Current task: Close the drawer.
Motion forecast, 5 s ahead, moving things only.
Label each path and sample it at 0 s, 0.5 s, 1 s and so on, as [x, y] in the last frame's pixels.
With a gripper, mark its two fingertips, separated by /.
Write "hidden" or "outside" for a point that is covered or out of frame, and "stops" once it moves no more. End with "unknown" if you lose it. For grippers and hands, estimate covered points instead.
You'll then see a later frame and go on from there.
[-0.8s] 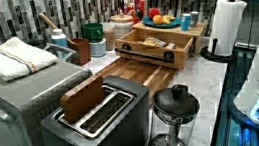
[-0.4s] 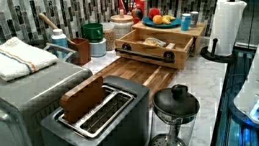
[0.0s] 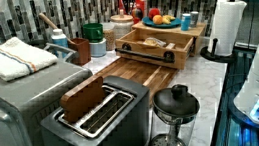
wooden drawer with black handle: [154, 48] [154, 48] [154, 48] [154, 48] [154, 48] [155, 48] [157, 46] [160, 43] [164, 40] [166, 39] [166, 38]
black robot gripper: [125, 14]/[134, 11] [126, 27]/[144, 24] [129, 42]/[144, 39] [130, 52]/[132, 50] [128, 63]/[130, 60] [145, 70]/[146, 67] [150, 66]/[151, 64] [155, 62]/[156, 60] [158, 57]/[159, 55] [159, 54]/[160, 53] [157, 54]/[158, 53]

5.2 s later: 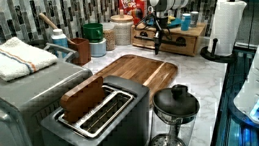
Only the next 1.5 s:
black robot gripper: [156, 54]/[157, 53] [150, 55]/[152, 53] stops

